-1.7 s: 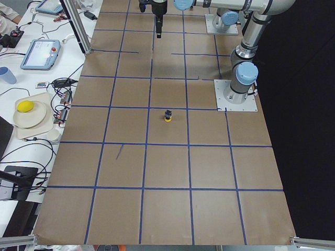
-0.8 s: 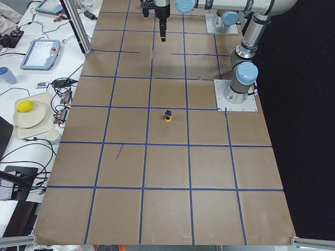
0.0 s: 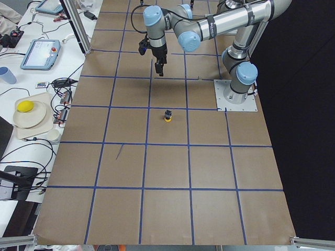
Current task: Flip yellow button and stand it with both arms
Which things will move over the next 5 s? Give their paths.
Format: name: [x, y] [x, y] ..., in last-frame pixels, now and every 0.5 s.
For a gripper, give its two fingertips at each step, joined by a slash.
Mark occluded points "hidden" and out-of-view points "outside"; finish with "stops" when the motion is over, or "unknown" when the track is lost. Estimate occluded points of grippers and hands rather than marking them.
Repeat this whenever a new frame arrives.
yellow button with black body: [168, 116] [168, 116] [168, 116] [168, 116] [168, 116] [166, 106] [164, 94] hidden hidden hidden hidden
left gripper: [161, 76]/[159, 72] [162, 100]/[158, 97] [163, 111]/[160, 109] [165, 114]/[162, 111] [168, 116]/[165, 114] [166, 107]/[164, 104] [165, 95]/[162, 93] [168, 51]/[165, 50] [171, 13]/[169, 11] outside outside

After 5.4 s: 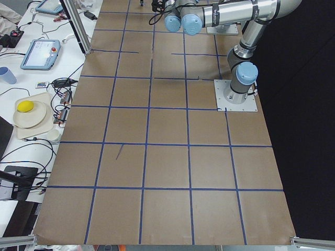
left gripper: outside outside outside outside outside outside outside [165, 32]/[164, 29] [163, 35]/[162, 32] stops

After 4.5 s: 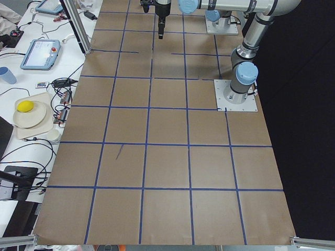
left gripper: [161, 39]/[161, 35] [162, 38]/[162, 34] [164, 37]/[164, 33] [165, 36]/[165, 32] [157, 35]/[156, 31] [151, 35]/[150, 31] [155, 36]/[155, 31] [157, 36]/[156, 32] stops

